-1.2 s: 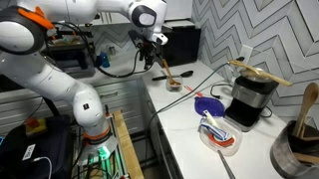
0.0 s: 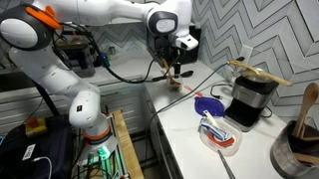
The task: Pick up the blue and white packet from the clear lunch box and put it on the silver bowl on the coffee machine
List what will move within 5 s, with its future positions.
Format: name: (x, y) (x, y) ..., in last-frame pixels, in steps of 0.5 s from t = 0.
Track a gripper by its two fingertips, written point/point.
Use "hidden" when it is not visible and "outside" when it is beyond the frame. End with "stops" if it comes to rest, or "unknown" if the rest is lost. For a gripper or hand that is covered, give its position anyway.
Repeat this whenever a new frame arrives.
blue and white packet: (215, 130) (215, 130) (215, 130) (215, 130) (215, 130) (215, 130) (215, 130) (216, 130) (219, 126) (223, 119) (230, 106)
gripper: (177, 78)/(176, 69) (192, 93)/(196, 81) (190, 106)/(200, 96) (194, 111)/(205, 100) (203, 127)/(213, 115) (206, 133)/(216, 121) (205, 131)/(216, 120) (208, 129)/(215, 123) (210, 127)/(212, 125) (214, 122)/(214, 122) (225, 98)/(225, 98)

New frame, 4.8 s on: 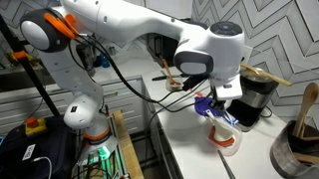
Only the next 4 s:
blue and white packet: (225, 114) (238, 94) (243, 83) (253, 63) (255, 65) (257, 72) (258, 75) (256, 76) (255, 76)
gripper: (220, 109)/(220, 109) (230, 87)/(230, 87) (235, 76)/(235, 76) (245, 54)/(245, 54) (250, 59)/(250, 58) (251, 67)/(251, 67) (250, 70)/(250, 70) (248, 73)/(251, 67) (243, 68)/(253, 50)

